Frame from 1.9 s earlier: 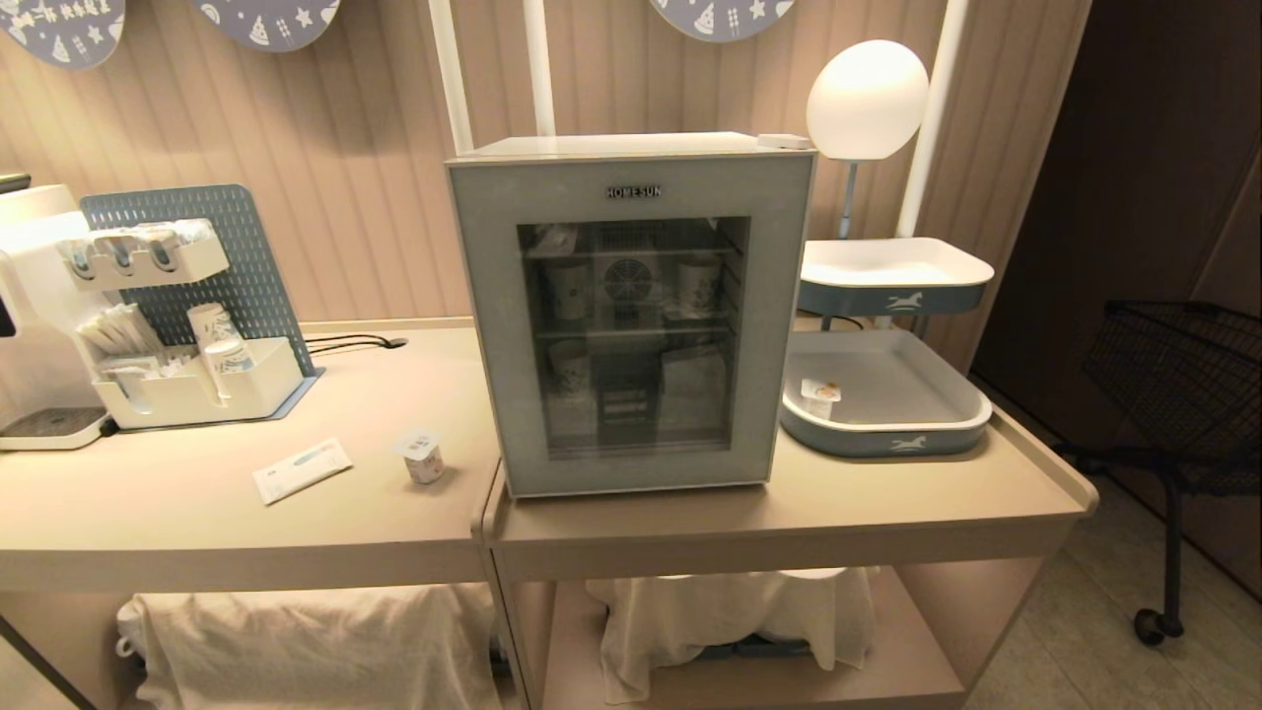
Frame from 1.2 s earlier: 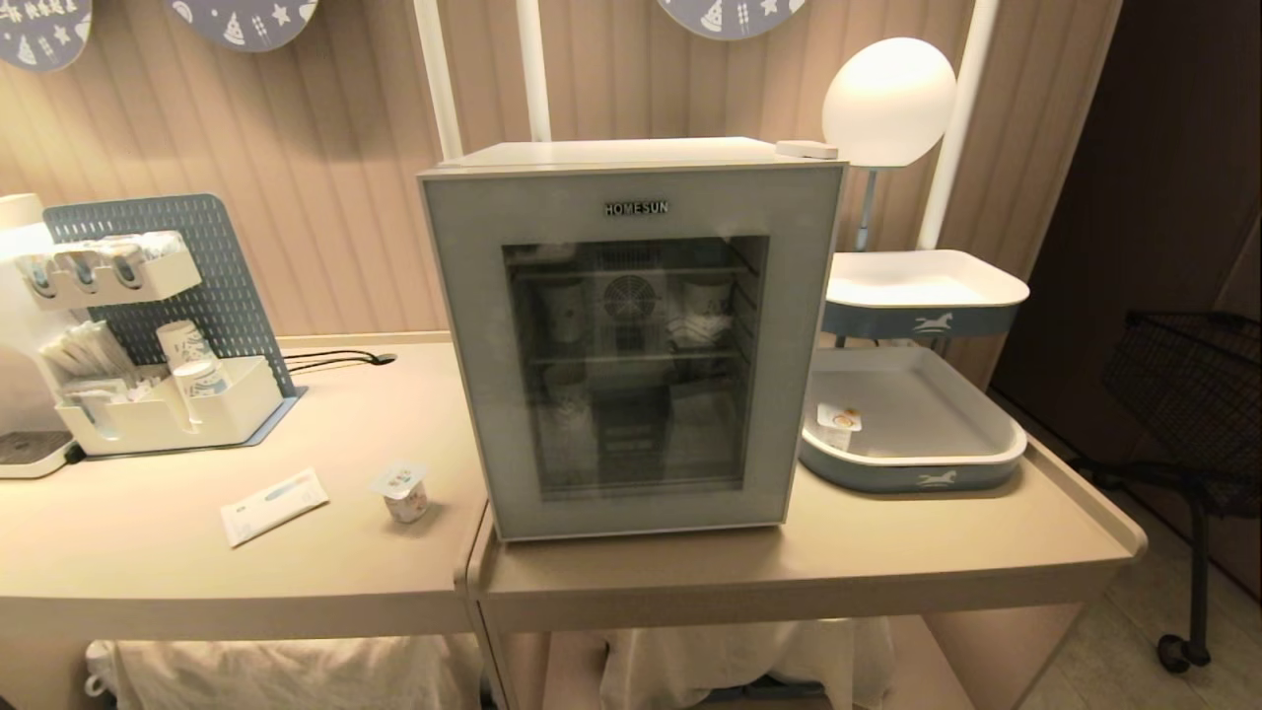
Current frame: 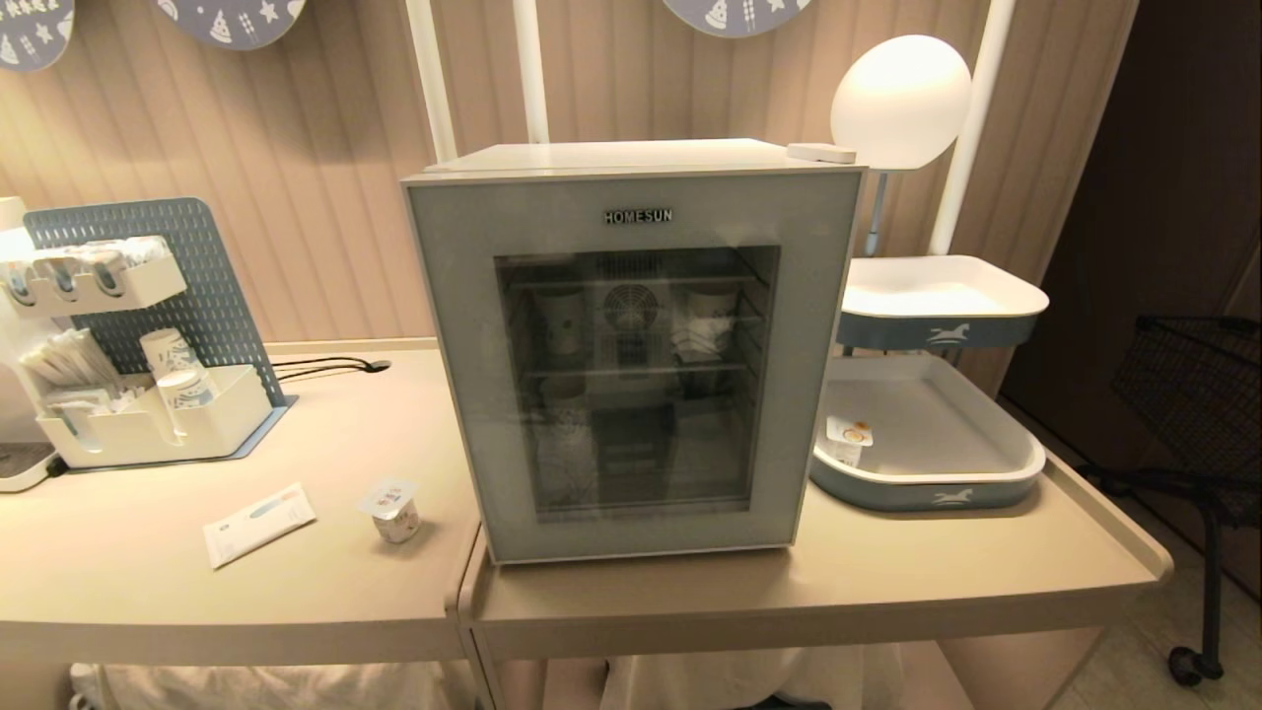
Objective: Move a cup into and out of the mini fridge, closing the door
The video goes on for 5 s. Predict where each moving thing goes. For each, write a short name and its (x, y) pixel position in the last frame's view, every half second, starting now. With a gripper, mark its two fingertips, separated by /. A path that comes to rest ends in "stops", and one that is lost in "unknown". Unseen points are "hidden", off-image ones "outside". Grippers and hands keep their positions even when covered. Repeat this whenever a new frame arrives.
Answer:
mini fridge glass door: (637, 373) (637, 373) (637, 373) (637, 373) (637, 373) (637, 373) (637, 374) (641, 382) (637, 396) stops
robot's left gripper: outside (212, 284)/(215, 283) (382, 399)/(383, 399) (411, 402)/(426, 423) (451, 399)/(471, 425) (464, 403)/(479, 435) (473, 406)/(487, 441) (485, 425)/(495, 466) (466, 450)/(475, 503) (360, 438)/(388, 480) (382, 444)/(425, 475)

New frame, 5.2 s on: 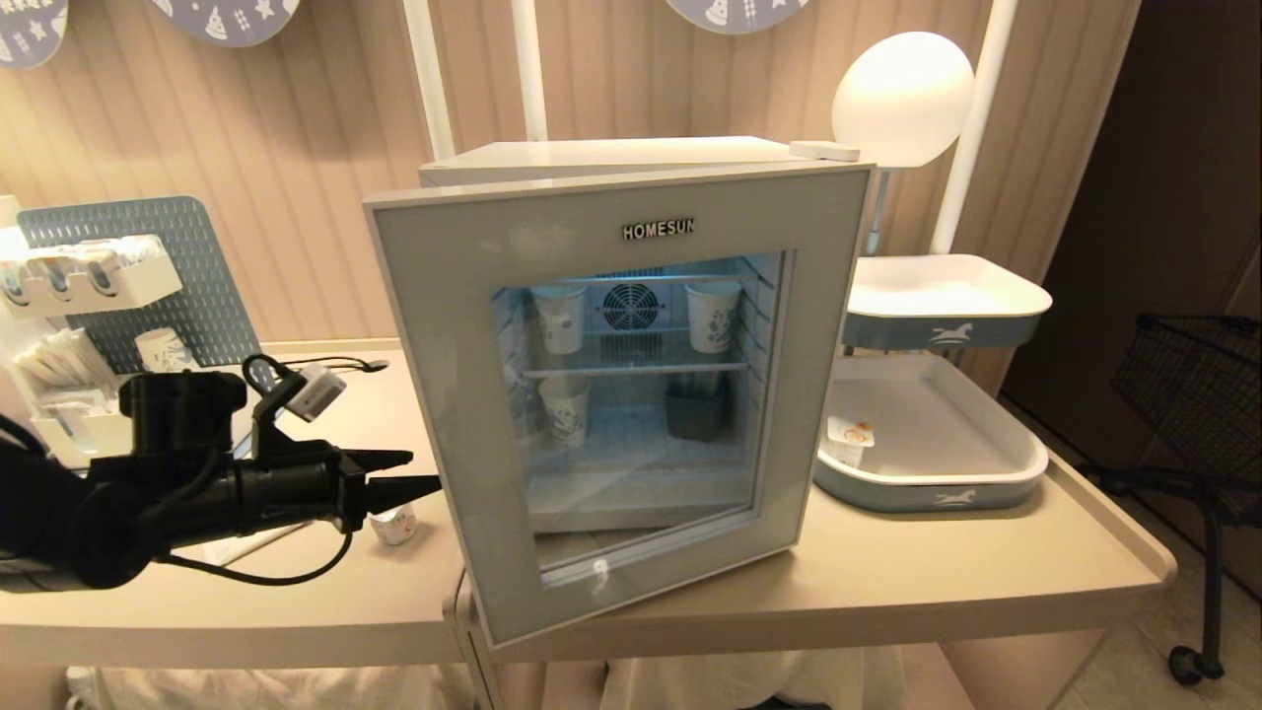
mini fridge glass door: (635, 402) (635, 402) (648, 425) (726, 454) (841, 482) (932, 489) (996, 483) stops
robot's left gripper: (406, 450)/(441, 474) (472, 471)/(474, 472) (488, 484)/(489, 485) (572, 549)/(573, 552) (688, 649)/(689, 653) outside outside outside (642, 546)/(644, 548) (416, 468)/(419, 468) outside

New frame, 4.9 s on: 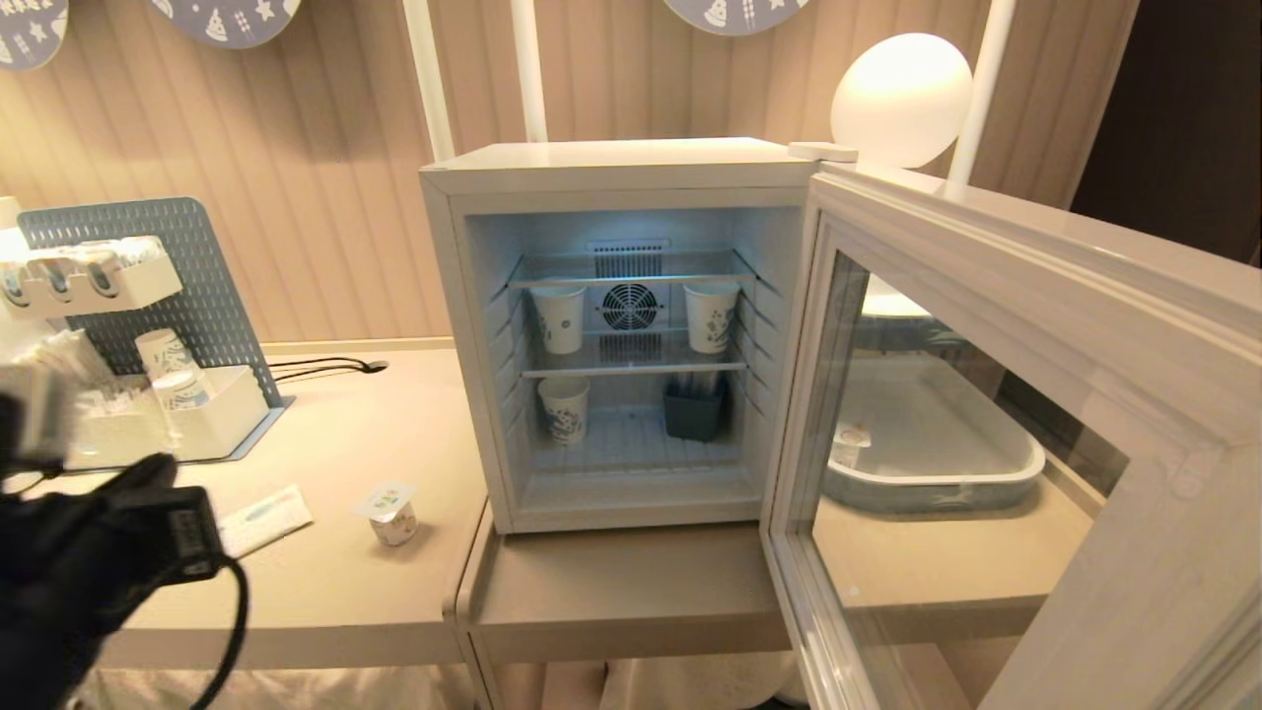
mini fridge glass door: (996, 483) (996, 483) (996, 483) (970, 468) (927, 444) (880, 417) (881, 399) (980, 391) (1065, 391) (1135, 388) (1179, 385)
small sealed white yogurt cup: (392, 513) (392, 513) (392, 513) (400, 499) (413, 477) (428, 453) (443, 444) (501, 442) (560, 440) (623, 438) (682, 436)
robot's left gripper: (153, 452)/(159, 451) outside outside outside stops

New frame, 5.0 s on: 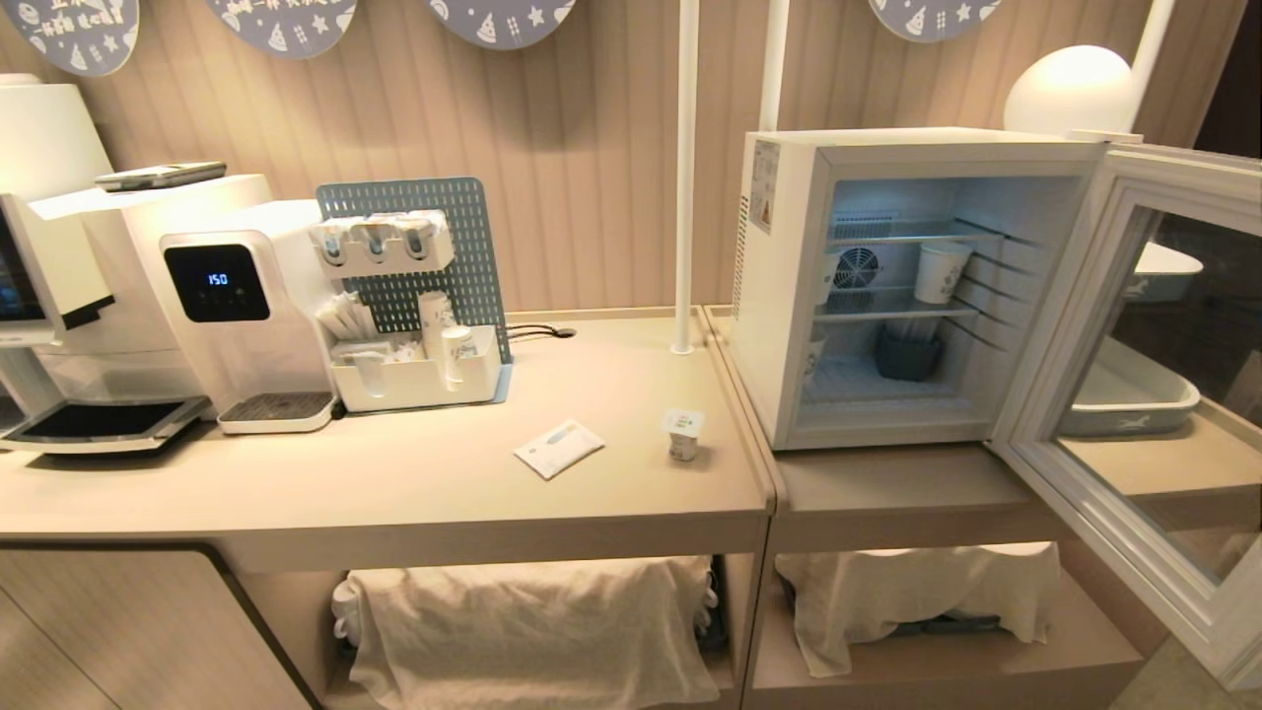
mini fridge glass door: (1179, 385) (1207, 383) (1231, 396) (1243, 412) (1248, 424) stops
small sealed white yogurt cup: (682, 436) (731, 434) (758, 450) (768, 467) (774, 479) stops
robot's right gripper: outside outside outside outside outside (1167, 600)/(1170, 599) (959, 581)/(960, 580) (867, 542)/(887, 533) (806, 533)/(857, 511) (786, 506)/(848, 483) (768, 500)/(832, 476)

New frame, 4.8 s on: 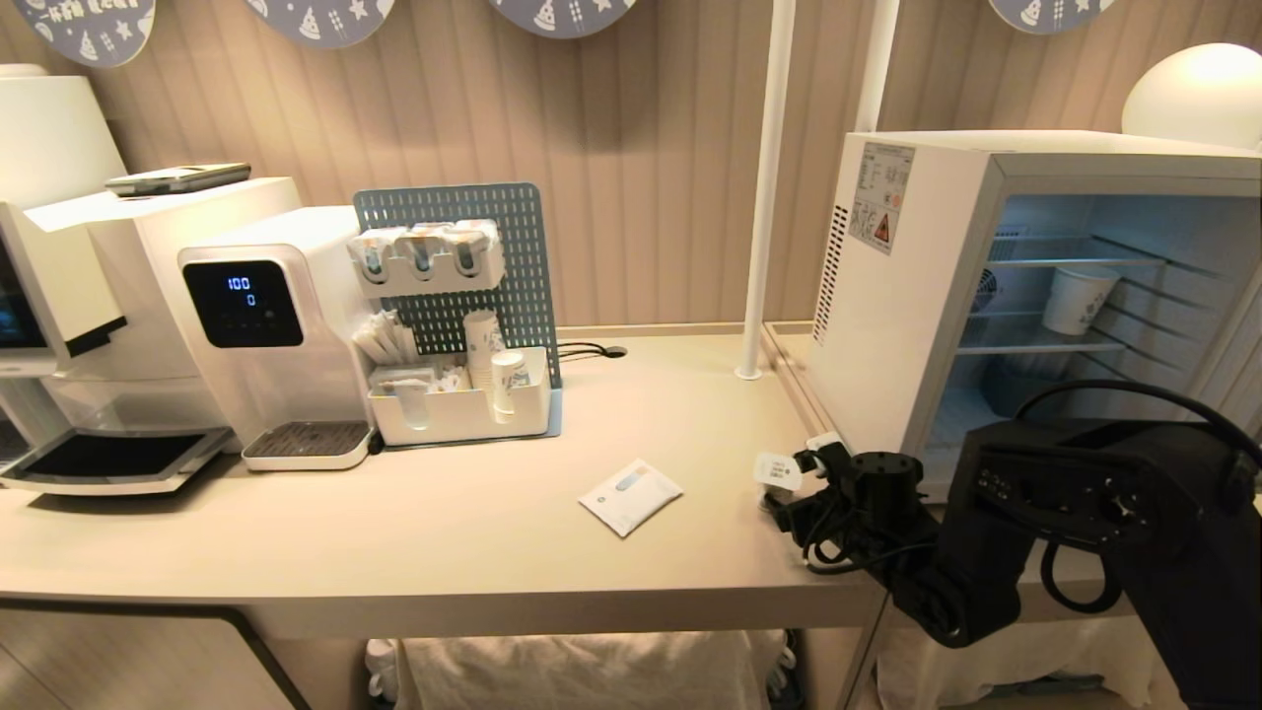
small sealed white yogurt cup: (777, 485) (777, 485) (777, 485) (822, 463) (867, 441) (1055, 395) hidden hidden hidden hidden hidden
robot's right gripper: (775, 504)/(838, 481) (761, 492)/(824, 468) (763, 488)/(809, 470) (779, 485)/(803, 476) (827, 462)/(856, 454) (1010, 373)/(1061, 370) outside outside outside outside outside

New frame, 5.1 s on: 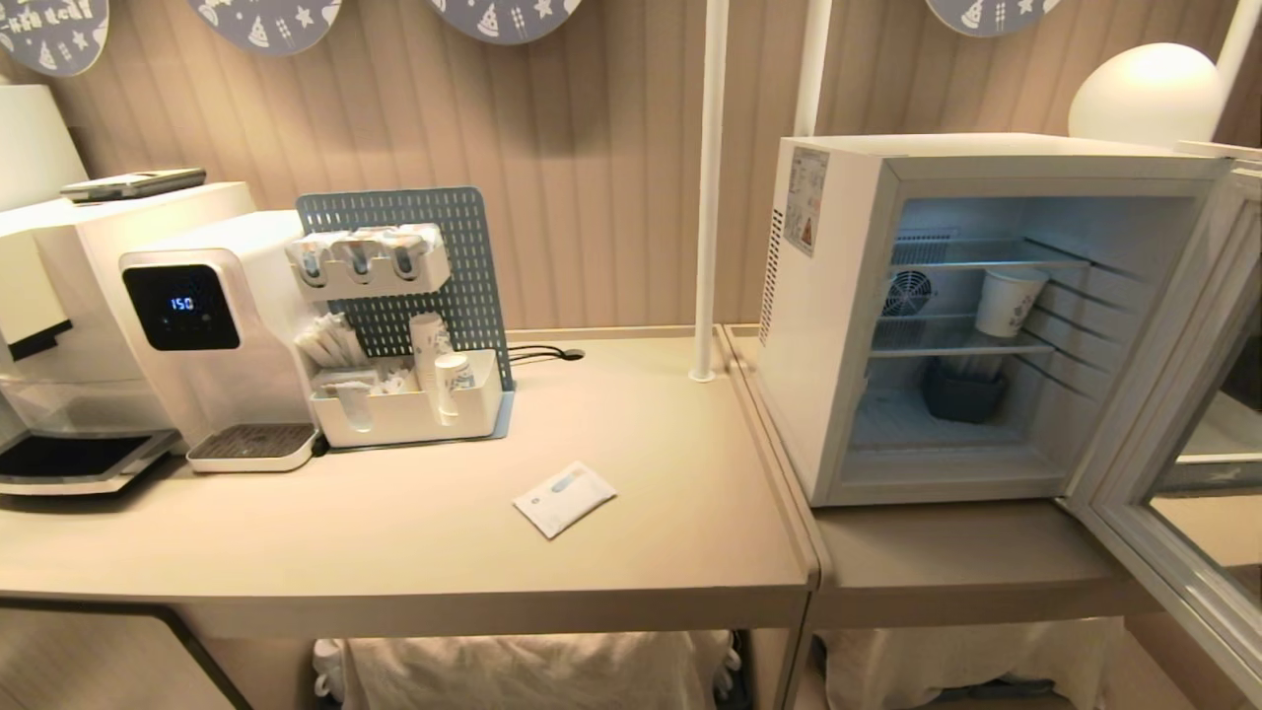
mini fridge glass door: (1223, 436) (1196, 441) (1211, 462) (1223, 478) stops
small sealed white yogurt cup: hidden hidden hidden hidden (1246, 580) (1128, 485) (1003, 390) (955, 366) (940, 354) (931, 351) (924, 350)
robot's right gripper: outside outside outside (869, 505)/outside outside (1088, 485)/(1128, 478) (965, 377)/(999, 375) (933, 368)/(965, 368) (919, 358)/(950, 358) (908, 351)/(938, 351) (897, 355)/(925, 355)

